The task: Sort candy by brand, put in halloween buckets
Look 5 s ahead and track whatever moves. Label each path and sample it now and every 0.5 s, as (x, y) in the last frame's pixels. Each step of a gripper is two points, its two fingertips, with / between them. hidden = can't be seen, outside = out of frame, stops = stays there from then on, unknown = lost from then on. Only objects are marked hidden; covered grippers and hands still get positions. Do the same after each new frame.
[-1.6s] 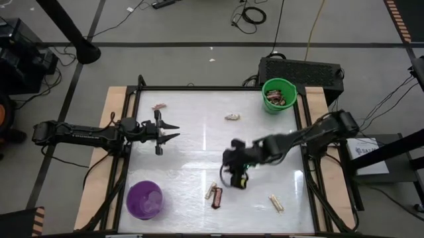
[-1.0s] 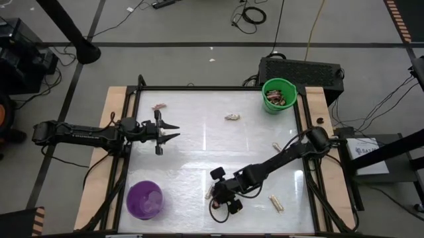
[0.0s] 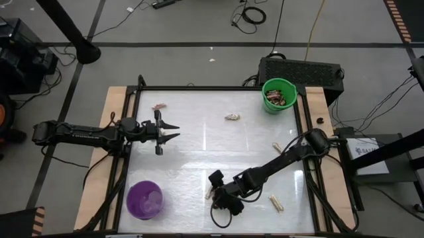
brown candy bar: (217, 198) (217, 198) (217, 198) hidden hidden hidden hidden hidden hidden (276, 98) (276, 98)
robot's left gripper: (180, 128)/(180, 134) (180, 128)/(180, 134) (180, 128)/(180, 134) (180, 128)/(180, 134) (180, 128)/(180, 134) (180, 128)/(180, 134) (180, 129)/(180, 135) (180, 129)/(180, 135) (180, 129)/(180, 135) (179, 126)/(180, 132) (180, 111)/(183, 116)
robot's right gripper: (219, 202)/(212, 191) (220, 203)/(214, 192) (219, 201)/(215, 194) (214, 189)/(212, 185) (240, 131)/(238, 127) (267, 86)/(269, 83) (272, 89)/(275, 87) (284, 96)/(287, 94) (278, 95)/(282, 92) (272, 90)/(279, 84) (250, 80)/(256, 73)

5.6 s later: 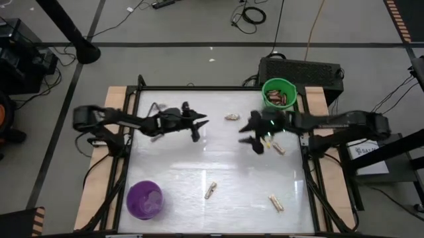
robot's left gripper: (207, 116)/(209, 120) (230, 118)/(231, 122) (230, 112)/(231, 116) (226, 113)/(228, 117) (225, 114)/(227, 117) (224, 115)/(225, 116) (227, 118)/(227, 118) (230, 118)/(230, 119) (227, 108)/(230, 116) (223, 106)/(225, 115) (199, 98)/(203, 107)
robot's right gripper: (238, 140)/(238, 132) (244, 151)/(242, 142) (246, 152)/(245, 144) (244, 151)/(243, 142) (244, 151)/(242, 142) (243, 150)/(242, 141) (244, 151)/(242, 142) (244, 151)/(243, 142) (244, 151)/(243, 142) (244, 133)/(246, 124) (241, 117)/(246, 111)

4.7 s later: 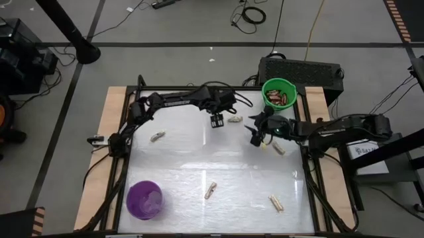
white wrapped candy: (235, 119) (235, 120) (236, 122) (231, 131) (224, 135) (223, 135) (222, 134) (222, 134) (222, 134) (227, 135) (223, 136)
robot's left gripper: (216, 104)/(218, 114) (199, 101)/(203, 111) (200, 116)/(203, 125) (212, 129)/(215, 137) (214, 131)/(218, 137) (217, 130)/(221, 137) (218, 131)/(222, 137) (220, 134)/(222, 139) (220, 136)/(221, 137) (214, 130)/(215, 132) (207, 137)/(208, 139)
robot's right gripper: (245, 126)/(248, 118) (239, 117)/(244, 111) (239, 122)/(242, 118) (233, 127)/(234, 126) (224, 132)/(225, 130) (224, 132)/(224, 130) (222, 131)/(223, 129) (222, 130)/(223, 129) (223, 130)/(223, 128) (230, 132)/(231, 130) (228, 134)/(228, 132)

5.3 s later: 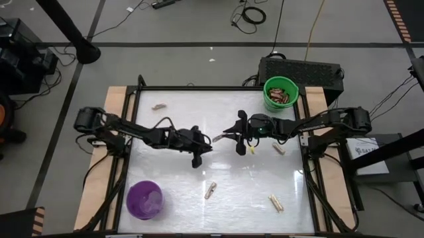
white wrapped candy: (219, 138) (219, 138) (220, 136) (219, 137) (219, 138) (219, 138) (219, 138) (218, 138) (218, 138) (213, 137) (176, 165)
robot's left gripper: (212, 147)/(213, 149) (215, 143)/(215, 153) (216, 139)/(217, 149) (212, 133)/(214, 143) (217, 134)/(218, 145) (223, 130)/(225, 145) (220, 128)/(224, 141) (222, 132)/(224, 140) (223, 134)/(224, 138) (215, 135)/(216, 139) (182, 165)/(182, 168)
robot's right gripper: (223, 135)/(223, 133) (223, 135)/(223, 133) (223, 135)/(223, 133) (223, 135)/(223, 133) (223, 135)/(223, 133) (223, 134)/(223, 133) (223, 135)/(223, 133) (223, 135)/(223, 133) (222, 136)/(222, 130) (224, 135)/(225, 125) (224, 144)/(225, 133)

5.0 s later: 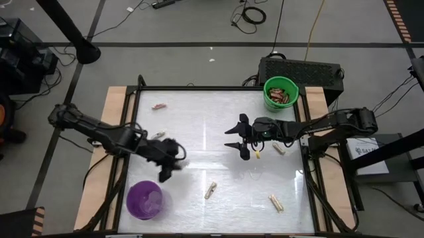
white wrapped candy: (176, 165) (152, 190) (150, 194) (149, 200) (149, 204) stops
robot's left gripper: (182, 165)/(182, 168) (149, 191)/(150, 193) (146, 192)/(148, 194) (144, 191)/(147, 196) (147, 191)/(150, 196) (159, 153)/(161, 159) (158, 125)/(162, 132) (154, 124)/(158, 129) (156, 131)/(159, 136) (158, 132)/(162, 137) (162, 136)/(163, 138)

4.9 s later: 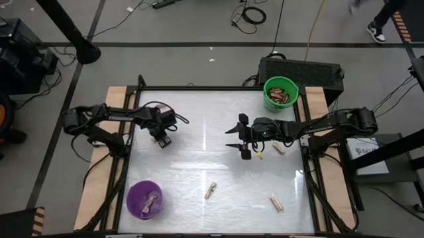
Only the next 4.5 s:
white wrapped candy: (158, 138) hidden (162, 179) (153, 198) (154, 201) stops
robot's left gripper: (160, 134)/(162, 137) (169, 155)/(170, 156) (166, 181)/(166, 182) (153, 197)/(153, 199) (150, 192)/(151, 195) (151, 188)/(152, 192) (164, 140)/(165, 144) (166, 110)/(168, 114) (163, 104)/(166, 107) (164, 104)/(166, 107)

